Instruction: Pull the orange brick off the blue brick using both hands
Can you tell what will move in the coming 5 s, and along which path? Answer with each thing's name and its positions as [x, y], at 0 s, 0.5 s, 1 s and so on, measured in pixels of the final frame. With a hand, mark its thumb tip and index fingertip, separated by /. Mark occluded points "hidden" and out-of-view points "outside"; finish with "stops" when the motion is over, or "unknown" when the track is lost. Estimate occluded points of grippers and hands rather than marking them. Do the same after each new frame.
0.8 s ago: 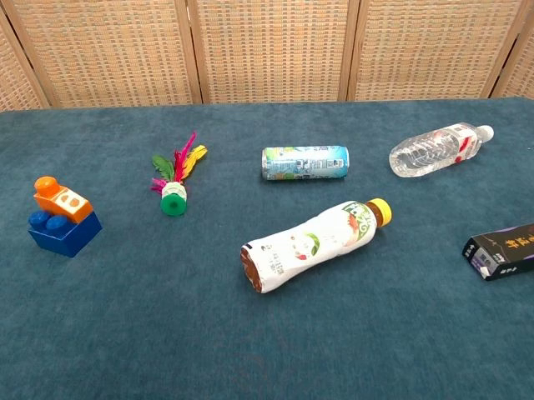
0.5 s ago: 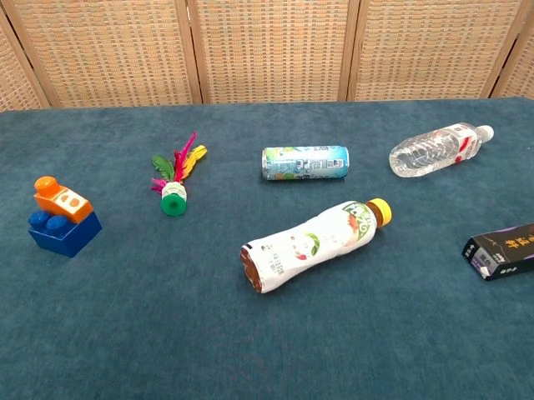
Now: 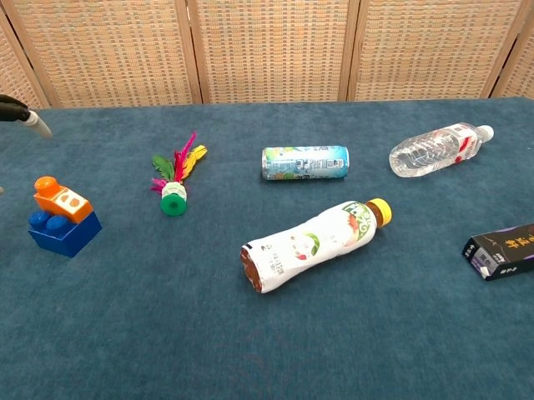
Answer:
orange brick: [63, 200] [63, 200] [61, 201] [60, 191] [74, 116] [144, 44] [229, 30] [265, 38] [274, 48] [272, 53] [268, 57]
blue brick: [65, 230] [65, 230] [64, 232] [66, 221] [96, 140] [177, 46] [261, 20] [296, 26] [304, 34] [301, 38] [296, 41]
left robot hand: [3, 190]/[50, 137] [23, 203]/[61, 165] [41, 211]/[66, 186] [50, 201]/[64, 180] [70, 125]/[76, 108] [144, 44]/[148, 43] [229, 25]/[234, 34] [265, 32]/[269, 42] [274, 43]/[279, 53] [272, 48]/[276, 58] [268, 52]/[272, 63]
right robot hand: outside outside outside outside outside outside [471, 77]/[471, 0] [398, 76]/[388, 0] [345, 73]/[328, 0] [330, 72]/[310, 0] [323, 72]/[302, 2]

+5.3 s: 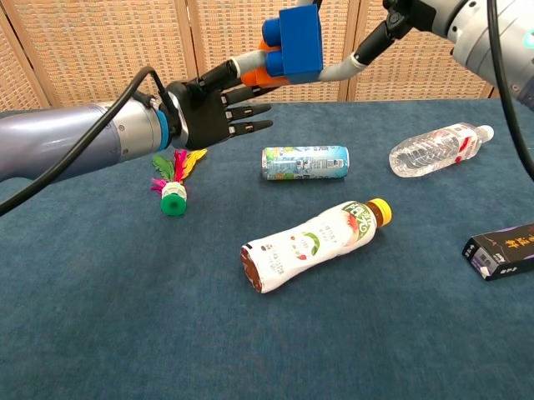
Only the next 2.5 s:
orange brick: [266, 62] [266, 64] [224, 50] [151, 62] [79, 111] [141, 167]
blue brick: [295, 45] [294, 45] [323, 31] [369, 87] [381, 156] [373, 164]
left robot hand: [265, 57]/[271, 68] [265, 59]/[270, 69] [224, 47]/[229, 55] [149, 63]/[151, 56] [71, 109]/[83, 83] [23, 129]/[31, 56]
right robot hand: [318, 76]/[300, 9] [318, 73]/[301, 7] [351, 51]/[332, 0] [397, 106]/[372, 56] [425, 144]/[372, 62] [504, 141]/[449, 30]

